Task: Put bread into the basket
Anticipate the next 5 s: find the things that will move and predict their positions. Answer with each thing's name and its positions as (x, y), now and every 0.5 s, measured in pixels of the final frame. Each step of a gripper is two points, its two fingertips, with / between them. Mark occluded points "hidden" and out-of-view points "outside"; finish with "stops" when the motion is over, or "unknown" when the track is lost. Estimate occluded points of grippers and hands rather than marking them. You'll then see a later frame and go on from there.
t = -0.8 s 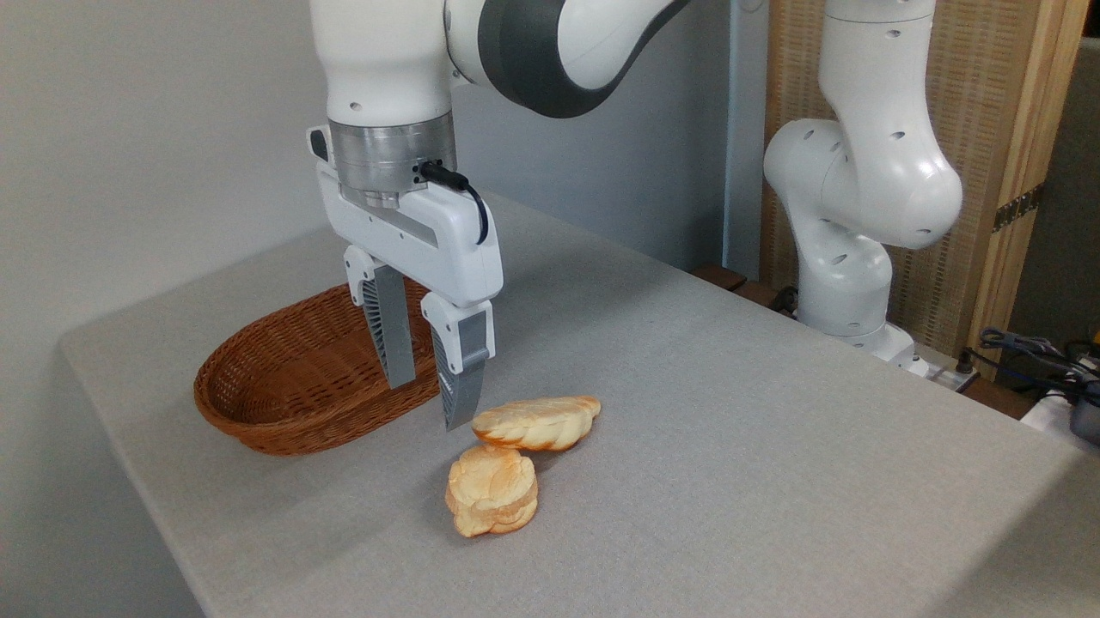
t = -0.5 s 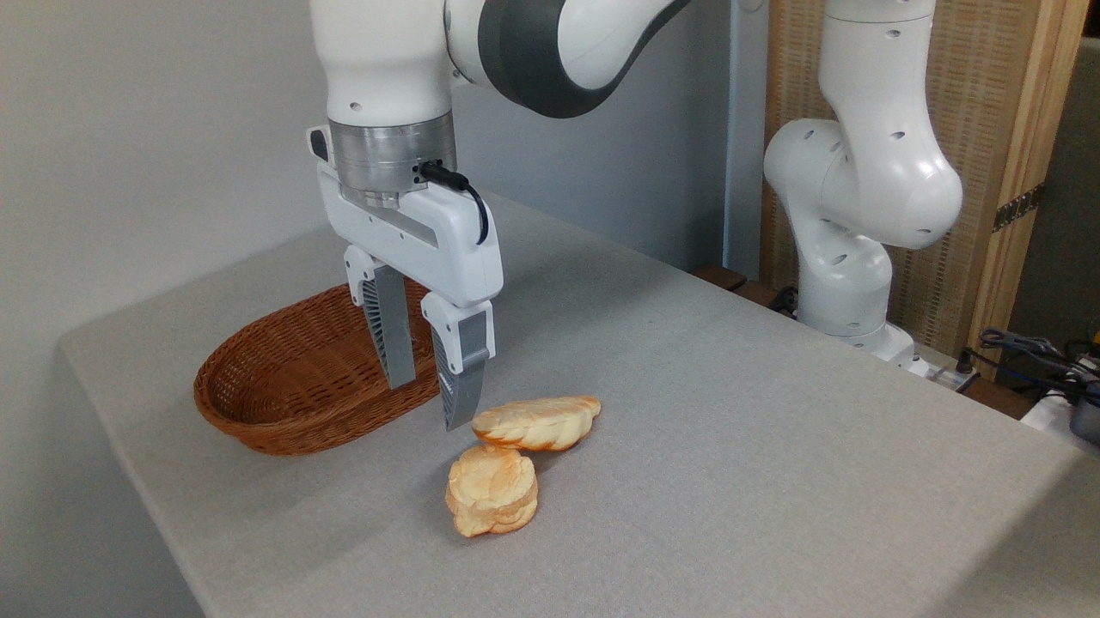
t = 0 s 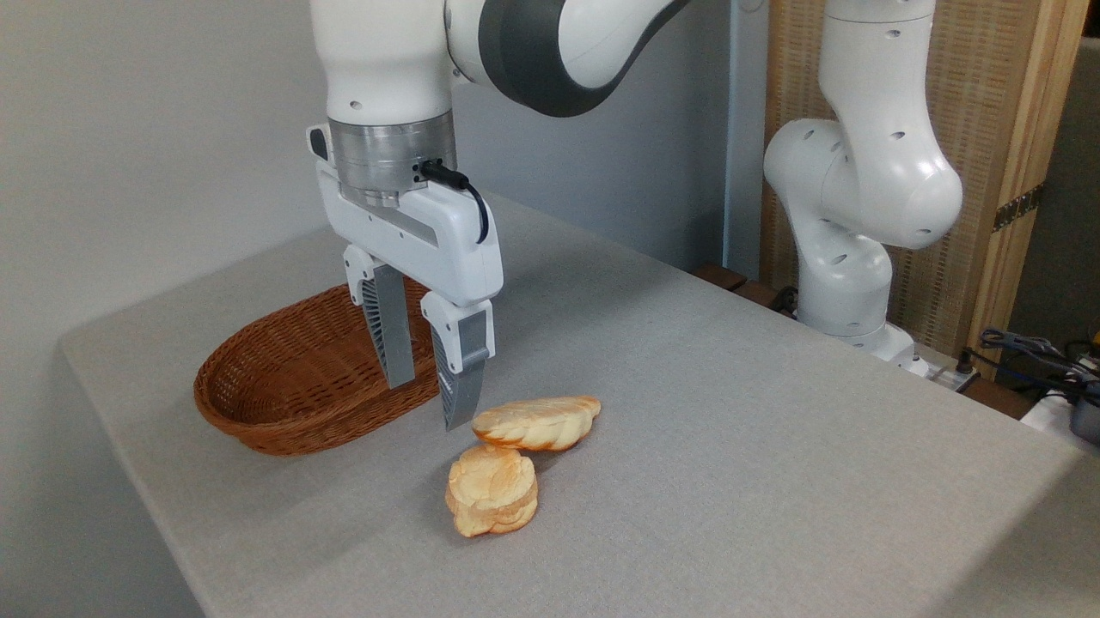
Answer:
long braided bread roll: (536, 424) (536, 424) (536, 424) (536, 424) (536, 424) (536, 424) (536, 424) (536, 424) (534, 423) (483, 383) (424, 334)
robot gripper: (401, 385)/(457, 427) (416, 385)/(473, 426) (438, 383)/(495, 424) (459, 383)/(515, 422) (464, 388)/(518, 427) (470, 395)/(523, 435) (476, 406)/(528, 444) (482, 417)/(531, 453) (486, 417)/(523, 447) (442, 369)/(475, 397) (389, 315)/(419, 342)

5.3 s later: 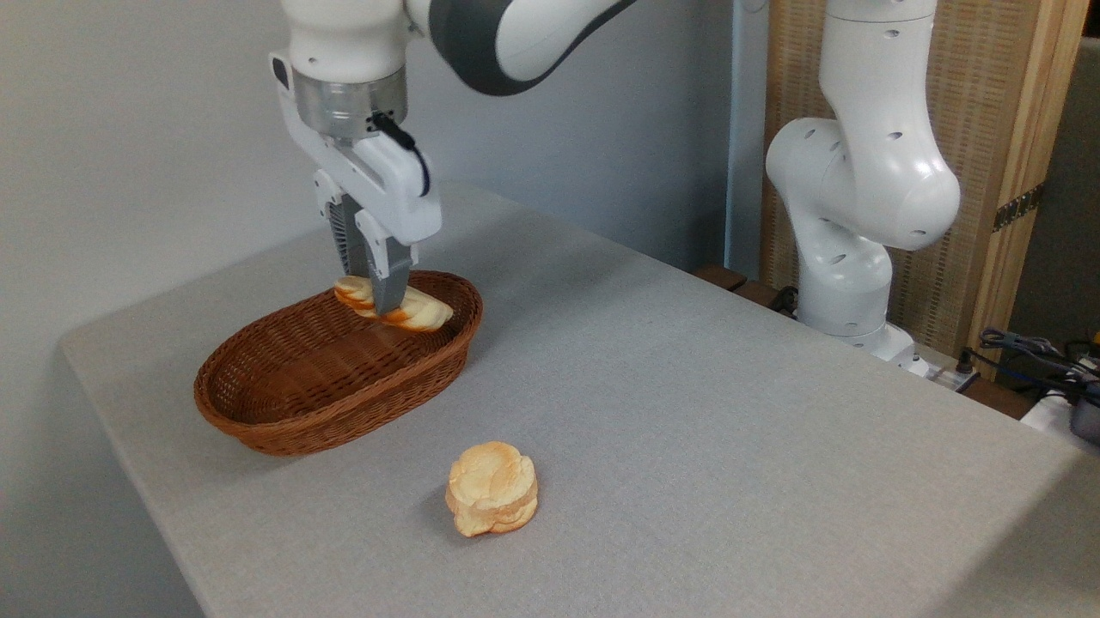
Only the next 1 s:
long braided bread roll: (392, 304) (380, 314) (325, 378)
robot gripper: (359, 287)/(387, 314) (346, 299)/(371, 326) (339, 302)/(385, 348)

